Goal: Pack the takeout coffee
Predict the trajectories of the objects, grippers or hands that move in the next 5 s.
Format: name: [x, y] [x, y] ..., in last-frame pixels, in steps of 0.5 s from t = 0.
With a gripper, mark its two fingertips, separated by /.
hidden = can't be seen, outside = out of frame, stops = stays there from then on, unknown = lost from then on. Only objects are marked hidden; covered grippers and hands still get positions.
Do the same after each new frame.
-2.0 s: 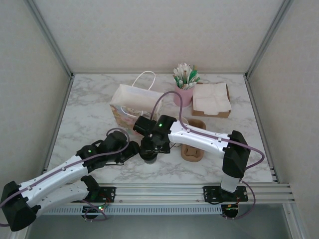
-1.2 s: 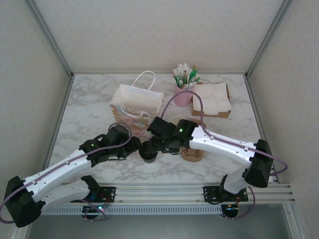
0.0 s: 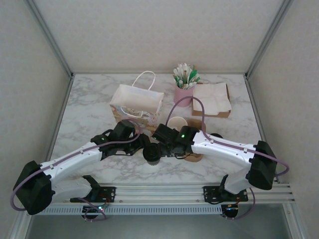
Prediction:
robot's left gripper: [137, 143]/[144, 137] [129, 143]/[141, 136] [127, 144]/[132, 139] [134, 149]/[138, 146] [137, 149]/[141, 146] [138, 148]/[141, 146] [138, 148]/[141, 146] [137, 148]/[141, 146] [135, 146]/[139, 143] [132, 144]/[137, 141] [120, 131]/[126, 128]
robot's right gripper: [163, 152]/[173, 151] [163, 154]/[174, 153] [160, 149]/[167, 149] [157, 149]/[162, 148] [157, 148]/[160, 147] [157, 148]/[159, 147] [158, 148]/[159, 148] [158, 149]/[160, 148] [158, 150]/[162, 149] [153, 145]/[159, 144] [176, 126]/[190, 126]

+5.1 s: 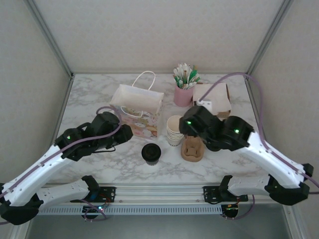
patterned paper bag with white handles: [137, 111] [137, 111] [137, 111] [136, 111] [136, 113] [135, 111] [131, 113] [127, 118] [125, 121] stops
robot's left gripper: [116, 128]/[122, 125] [95, 117]/[105, 107] [104, 110]/[111, 98] [116, 105]/[117, 104] [109, 104]/[110, 103] [118, 93]/[118, 93] [114, 98]/[114, 97] [100, 109]/[107, 104] [89, 111]/[101, 101] [76, 115]/[89, 102] [70, 122]/[83, 107]
robot's right gripper: [184, 122]/[200, 123] [201, 131]/[216, 134] [195, 135]/[208, 137] [192, 137]/[204, 139] [192, 136]/[201, 138] [192, 137]/[201, 139] [191, 137]/[200, 139] [191, 137]/[200, 139] [192, 137]/[200, 138] [193, 136]/[198, 138] [194, 134]/[199, 135]

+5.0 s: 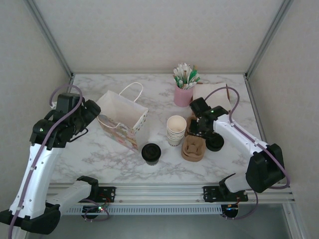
patterned paper bag with white handles: [124, 121] [125, 120] [126, 119] [128, 118] [136, 115] [145, 114] stops
brown cardboard cup carrier: [195, 137] [199, 128] [201, 122] [202, 116] [202, 111] [202, 105] [197, 96] [180, 86] [150, 88] [146, 91] [146, 96]
robot's left gripper: [70, 122]/[83, 107] [79, 121]/[91, 107] [86, 114]/[93, 106] [102, 104]/[103, 102] [115, 95]/[115, 94] [124, 93]/[124, 93] [117, 98]/[125, 91] [107, 98]/[120, 85] [104, 102]/[114, 92] [105, 103]/[112, 95] [106, 102]/[111, 96]
robot's right gripper: [194, 134]/[199, 135] [198, 126]/[204, 127] [201, 120]/[207, 121] [202, 114]/[208, 115] [201, 109]/[207, 110] [201, 104]/[208, 105] [201, 95]/[206, 96] [178, 84]/[184, 84] [147, 88]/[153, 87] [144, 91]/[149, 89] [143, 96]/[148, 94]

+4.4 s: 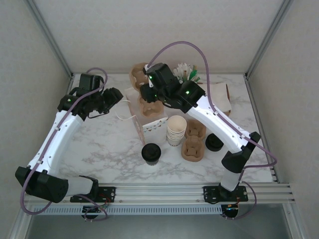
brown cardboard cup carrier: [146, 90] [146, 95] [146, 100] [146, 104] [145, 105] [144, 106] [144, 107] [146, 110] [147, 112] [147, 115] [147, 117]
robot's right gripper: [144, 90]/[150, 88] [142, 95]/[147, 93] [144, 100]/[149, 98] [144, 105]/[149, 103] [144, 108]/[149, 105] [144, 109]/[148, 107] [144, 110]/[149, 108] [145, 113]/[149, 110] [145, 116]/[149, 113] [145, 119]/[149, 116] [146, 121]/[150, 118]

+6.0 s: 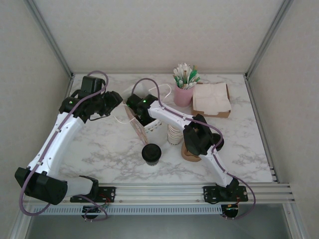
patterned paper bag with white handles: [145, 114] [145, 114] [144, 114] [144, 115] [143, 115] [143, 115] [142, 115] [141, 115] [138, 114] stops
brown cardboard cup carrier: [146, 122] [146, 122] [146, 122] [146, 122] [145, 122] [145, 122] [145, 122] [144, 122] [140, 121] stops
robot's left gripper: [106, 105]/[112, 98] [106, 105]/[111, 99] [105, 105]/[111, 99] [103, 105]/[109, 98] [95, 104]/[103, 93] [104, 107]/[111, 99] [109, 104]/[109, 104] [103, 98]/[104, 97] [103, 102]/[109, 96] [94, 111]/[106, 101] [88, 124]/[100, 114]
robot's right gripper: [147, 129]/[151, 126] [145, 129]/[151, 126] [139, 121]/[149, 117] [135, 109]/[147, 105] [138, 96]/[152, 91] [152, 101]/[166, 97] [160, 108]/[174, 103] [162, 126]/[175, 122] [154, 148]/[169, 143] [148, 153]/[165, 145] [144, 156]/[159, 148]

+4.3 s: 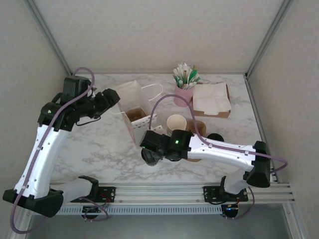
paper coffee cup with black lid: [151, 154] [151, 154] [151, 154] [151, 154] [151, 154] [152, 155] [152, 146] [151, 123] [150, 100] [139, 95] [139, 97]
robot's left gripper: [98, 106]/[108, 96] [89, 122]/[101, 111] [89, 125]/[100, 114] [89, 126]/[101, 115] [89, 126]/[101, 115] [90, 126]/[101, 115] [87, 120]/[99, 109] [86, 92]/[97, 82] [94, 85]/[103, 78] [109, 94]/[117, 87] [129, 98]/[136, 93]
robot's right gripper: [150, 153]/[168, 146] [145, 155]/[160, 147] [145, 156]/[158, 148] [145, 156]/[158, 149] [145, 156]/[158, 149] [145, 156]/[157, 149] [148, 156]/[160, 149] [150, 140]/[164, 133] [153, 102]/[169, 96] [135, 98]/[149, 92] [137, 99]/[150, 93]

